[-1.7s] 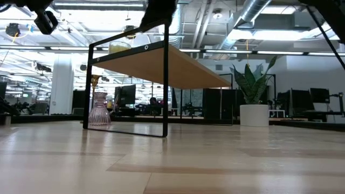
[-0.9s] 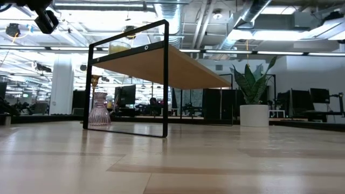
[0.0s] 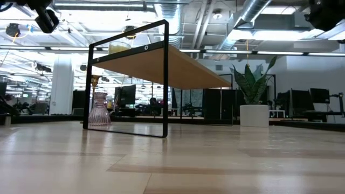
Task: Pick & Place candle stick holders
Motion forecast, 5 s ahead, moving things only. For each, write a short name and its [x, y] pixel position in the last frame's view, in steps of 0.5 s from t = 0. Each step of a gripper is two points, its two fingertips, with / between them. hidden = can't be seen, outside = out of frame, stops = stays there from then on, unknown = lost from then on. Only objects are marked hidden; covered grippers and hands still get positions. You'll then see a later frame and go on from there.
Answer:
small pink glass candle holder: hidden hidden hidden hidden hidden hidden [265, 58] [232, 48] [205, 48] [203, 59] [203, 63]
robot's right gripper: outside outside outside outside outside [336, 90]/[343, 94] [273, 55]/[279, 59] [231, 43]/[238, 48] [205, 44]/[211, 48] [201, 58]/[208, 60] [202, 61]/[208, 63]

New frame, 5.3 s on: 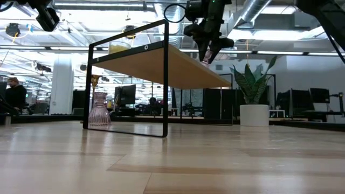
small pink glass candle holder: [203, 63] [202, 67] [201, 70] stops
robot's left gripper: outside outside outside outside outside [94, 2]/[94, 1] outside [108, 28]/[114, 22] [99, 63]/[109, 60] [99, 71]/[110, 68] [96, 86]/[108, 83]
robot's right gripper: [202, 61]/[209, 63] [200, 65]/[207, 67] [201, 67]/[207, 69] [199, 67]/[209, 69] [200, 31]/[209, 36] outside outside outside outside stops

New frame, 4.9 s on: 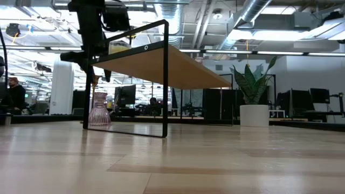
ribbed pink glass candle holder: [100, 109] [100, 109] [100, 109] [100, 109] [100, 109] [102, 105] [108, 86] [124, 56] [147, 38] [168, 38] [177, 47]
robot's left gripper: [96, 85]/[108, 82] [97, 86]/[112, 83] [95, 88]/[114, 85] [93, 96]/[113, 95] [95, 99]/[109, 98] [97, 98]/[108, 98] [101, 77]/[111, 73] [115, 50]/[123, 43] [135, 24]/[142, 15] [161, 34]/[168, 25] [169, 46]/[176, 38]

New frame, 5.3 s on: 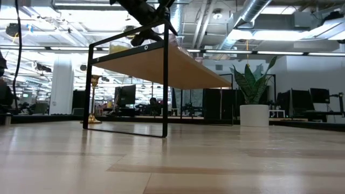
ribbed pink glass candle holder: [178, 49] [177, 41] [176, 36] [177, 35] [179, 34] [181, 35] [184, 37] [187, 38] [189, 37] [188, 41] [182, 52]
robot's left gripper: [169, 44]/[176, 35] [168, 36]/[174, 27] [167, 30]/[173, 20] [167, 30]/[173, 20] [168, 29]/[174, 19] [169, 29]/[175, 19] [169, 29]/[175, 19] [165, 27]/[174, 9] outside outside outside
robot's right gripper: outside outside/[203, 8] [191, 11]/[189, 20] [177, 21]/[177, 29] [170, 29]/[171, 36] [169, 33]/[170, 38] [170, 34]/[171, 37] [175, 36]/[175, 38] [184, 18]/[185, 21] [177, 39]/[179, 42] [171, 47]/[173, 50]

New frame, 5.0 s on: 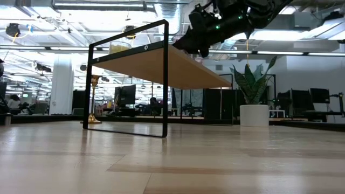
ribbed pink glass candle holder: [182, 52] [187, 49] [192, 51] [191, 55] [190, 56] [187, 56] [187, 55] [184, 54] [180, 54] [180, 56] [180, 59]
robot's right gripper: [171, 47]/[173, 50] [183, 37]/[185, 41] [182, 47]/[183, 50] [182, 49]/[183, 51] [182, 50]/[184, 52] [179, 51]/[181, 53] [179, 50]/[181, 52] [177, 47]/[178, 50] [167, 51]/[169, 53] [171, 53]/[172, 55] [171, 54]/[173, 56]

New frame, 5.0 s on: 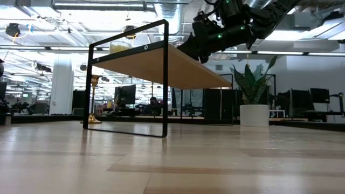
robot's left gripper: outside outside outside [46, 18]/[66, 7] outside outside outside outside outside outside outside
robot's right gripper: [171, 54]/[173, 56] [172, 49]/[176, 55] [198, 2]/[199, 13] outside/[217, 10] [214, 8]/[215, 20] stops

